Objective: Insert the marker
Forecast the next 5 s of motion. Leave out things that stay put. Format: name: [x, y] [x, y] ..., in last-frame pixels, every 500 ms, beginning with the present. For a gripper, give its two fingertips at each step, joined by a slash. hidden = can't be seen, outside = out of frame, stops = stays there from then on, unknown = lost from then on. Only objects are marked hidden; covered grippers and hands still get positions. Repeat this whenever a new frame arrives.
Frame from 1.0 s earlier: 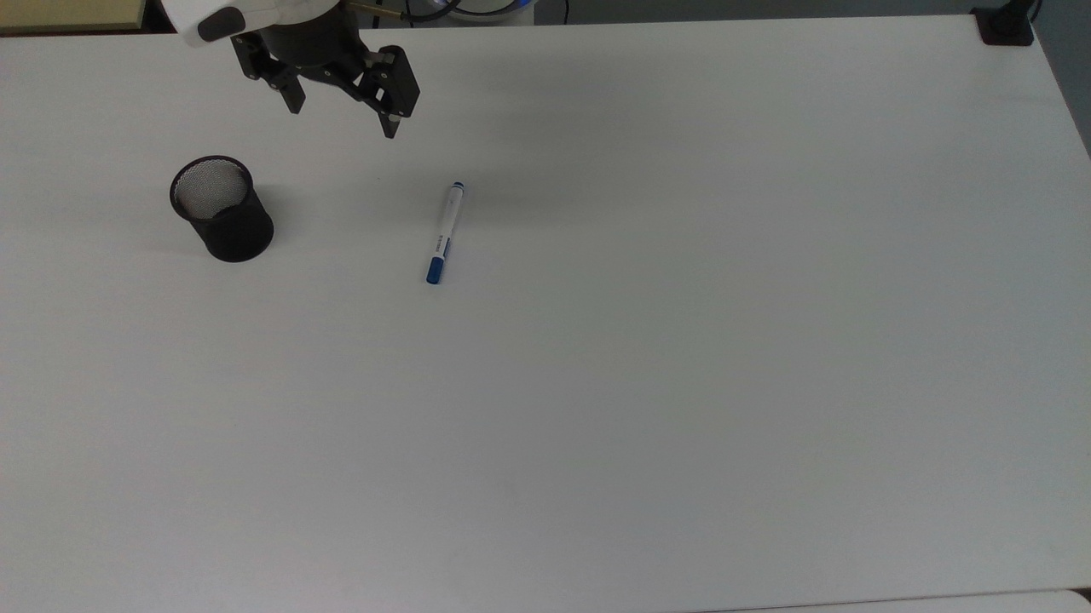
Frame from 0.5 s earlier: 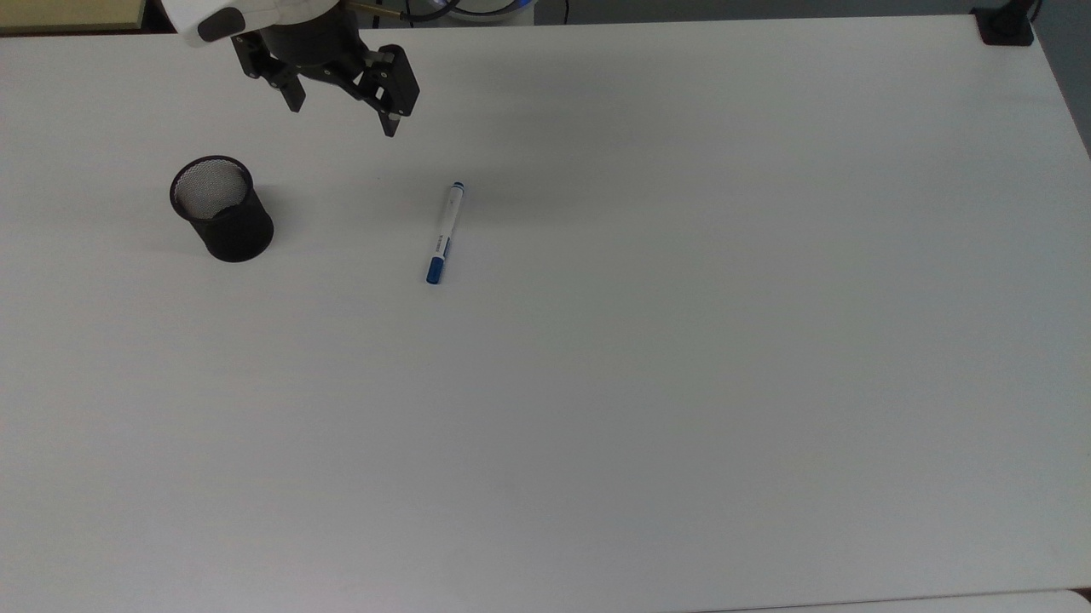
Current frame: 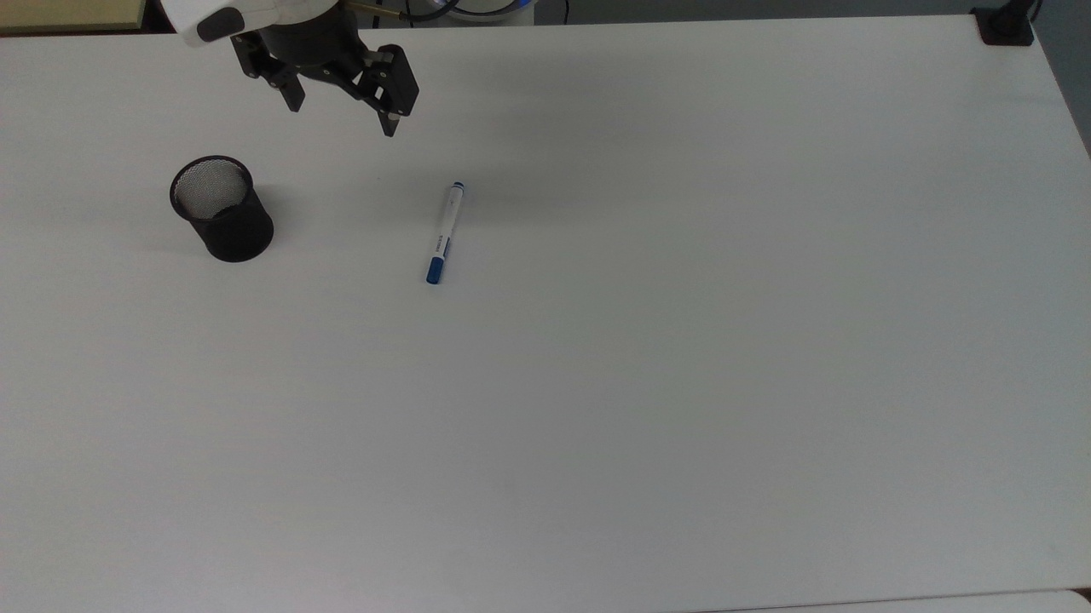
gripper: [301, 106]/[386, 127] [298, 105]/[383, 126] [298, 106]/[383, 127] [330, 148]/[411, 167] [385, 214]/[455, 227] [407, 228]/[467, 237] [412, 243]/[457, 251] [420, 253]/[451, 258] [427, 259]/[446, 262] [431, 261]/[443, 263] [417, 267]/[431, 269]

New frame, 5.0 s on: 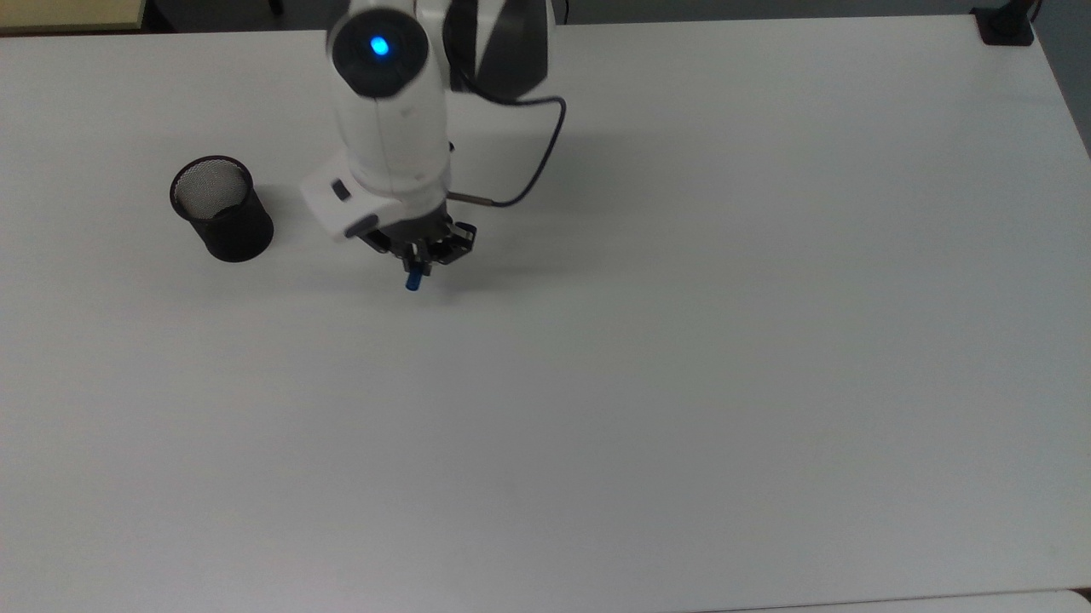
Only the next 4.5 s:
white marker with blue cap: [428, 235] [327, 181] [241, 196] [188, 197] [165, 191] [165, 192] [211, 206] stops
gripper: [413, 266]/[426, 268] [301, 203]/[316, 207] [213, 212]/[227, 218] [160, 211]/[174, 217] [137, 204]/[151, 210] [136, 205]/[150, 211] [131, 203]/[156, 212] [121, 194]/[173, 214] [204, 146]/[283, 170] [281, 88]/[367, 106]

